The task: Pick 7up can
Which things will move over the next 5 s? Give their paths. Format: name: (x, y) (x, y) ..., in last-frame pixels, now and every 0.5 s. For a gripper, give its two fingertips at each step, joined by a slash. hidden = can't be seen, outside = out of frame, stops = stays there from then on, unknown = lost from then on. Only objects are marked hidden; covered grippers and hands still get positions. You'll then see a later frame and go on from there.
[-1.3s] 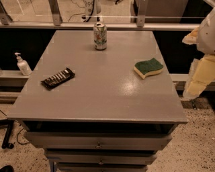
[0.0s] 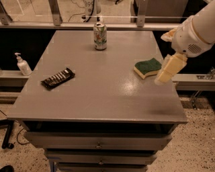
7up can: (100, 36) (100, 36) (100, 36) (100, 36) (100, 36) (100, 36) (100, 36) (100, 36) (101, 35) (101, 33) (102, 28)
robot gripper: (158, 82)/(162, 37) (145, 72)/(155, 33) (133, 61)/(148, 28) (121, 54)/(140, 24) (112, 51)/(132, 24) (103, 49)/(124, 25) (97, 47)/(118, 27) (94, 44)/(113, 28) (95, 38)/(102, 31) (96, 36)/(100, 29) (96, 31)/(101, 24)

